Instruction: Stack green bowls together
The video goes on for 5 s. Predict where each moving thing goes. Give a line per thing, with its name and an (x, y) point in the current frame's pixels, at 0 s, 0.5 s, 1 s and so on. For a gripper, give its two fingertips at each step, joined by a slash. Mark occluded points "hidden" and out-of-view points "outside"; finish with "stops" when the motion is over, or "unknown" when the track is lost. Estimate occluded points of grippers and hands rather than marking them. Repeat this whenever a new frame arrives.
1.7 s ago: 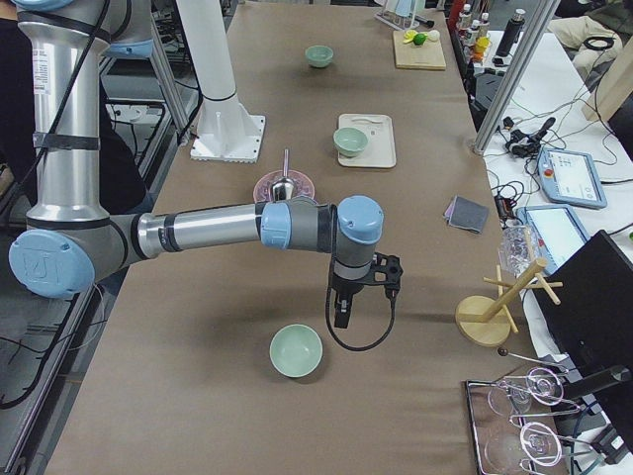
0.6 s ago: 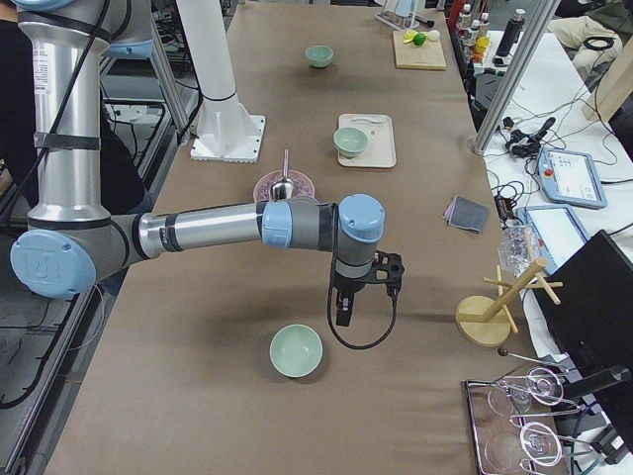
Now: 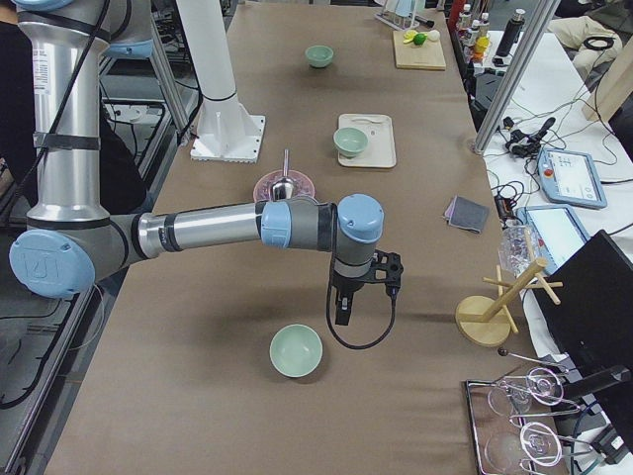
robot's left gripper: outside outside outside outside outside (363, 6)/(362, 14) (342, 29)/(341, 36) (333, 41)/(332, 47) (332, 43)/(331, 49) (331, 48)/(330, 51) (328, 51)/(327, 54)
robot's right gripper: (344, 286)/(341, 320) (345, 285)/(342, 319) (346, 283)/(343, 317) (346, 282)/(343, 316) (346, 282)/(343, 316) (345, 282)/(343, 316) (345, 282)/(343, 316) (344, 285)/(341, 319) (329, 311)/(324, 346) (317, 325)/(312, 360) (317, 324)/(311, 359)

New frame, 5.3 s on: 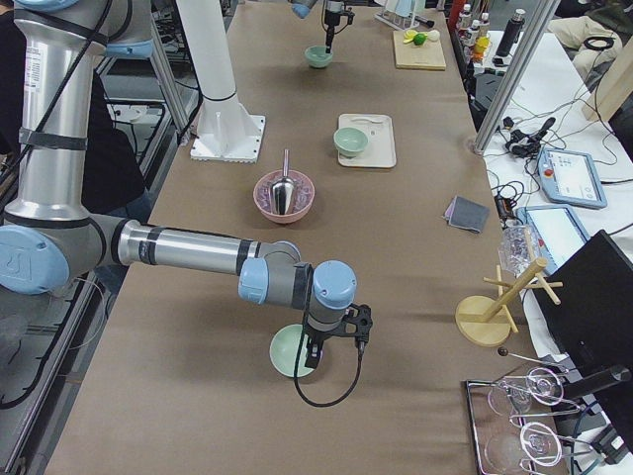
light green bowl: (296, 350) (296, 350) (296, 350) (296, 350) (296, 350) (301, 343) (306, 336) (315, 323) (327, 307) (338, 291) (344, 283)
light green bowl: (318, 56) (323, 56) (328, 56) (335, 56) (343, 58) (344, 58) (344, 58) (348, 67) (355, 81) (362, 96) (362, 112)
robot's left gripper: (328, 52)/(326, 55) (323, 53)/(323, 54) (332, 52)/(332, 52) (338, 54)/(339, 54) (340, 54)/(340, 54) (340, 54)/(341, 54) (341, 54)/(341, 54) (351, 59)/(351, 60) (360, 70)/(360, 70) (364, 87)/(364, 87) (359, 111)/(359, 111)
robot's right gripper: (317, 324)/(311, 359) (319, 323)/(313, 358) (315, 326)/(309, 361) (299, 353)/(295, 390) (291, 369)/(287, 405) (294, 378)/(293, 388) (304, 365)/(304, 366) (319, 335)/(319, 337) (334, 318)/(334, 319) (339, 311)/(339, 313) (340, 310)/(340, 312)

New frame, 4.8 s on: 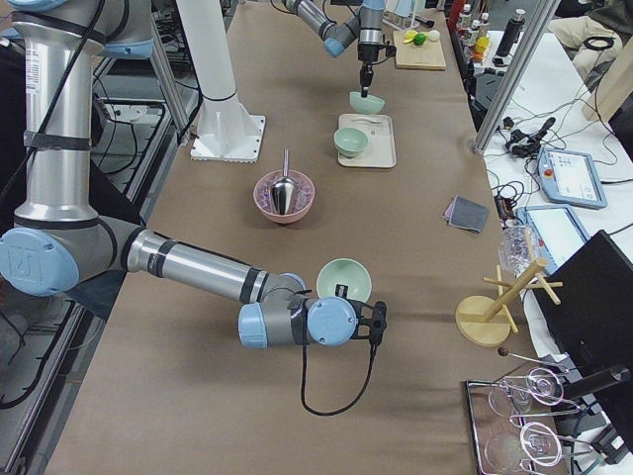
light green bowl: (344, 283) (344, 283) (345, 282) (349, 271) (358, 235) (365, 178) (373, 121) (367, 120) (359, 130) (353, 136) (354, 136)
light green bowl: (366, 103) (358, 122) (355, 129) (353, 135) (352, 140) hidden hidden hidden hidden (352, 140) (352, 140)
robot's left gripper: (363, 99)/(363, 99) (354, 118)/(354, 118) (351, 123)/(351, 123) (348, 124)/(350, 125) (364, 96)/(371, 98) (382, 60)/(390, 60) (383, 48)/(391, 47) stops
robot's right gripper: (340, 311)/(340, 312) (340, 310)/(340, 312) (340, 310)/(340, 311) (343, 304)/(343, 305) (357, 259)/(356, 260) (378, 189)/(377, 190) (377, 141)/(376, 142) (353, 136)/(353, 137) stops

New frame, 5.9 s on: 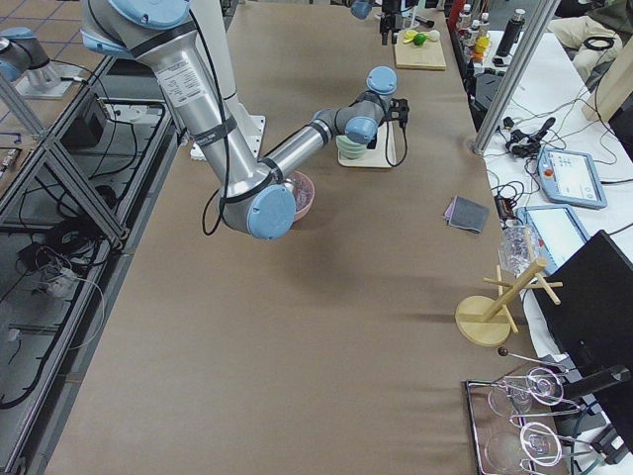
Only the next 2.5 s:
robot's left gripper: (385, 45)/(394, 44) (404, 20)/(411, 21) outside outside outside outside
robot's right gripper: (373, 126)/(373, 148) (410, 159)/(411, 183) (413, 225)/(421, 247) (392, 271)/(399, 300) (376, 293)/(380, 327) (365, 298)/(367, 333)

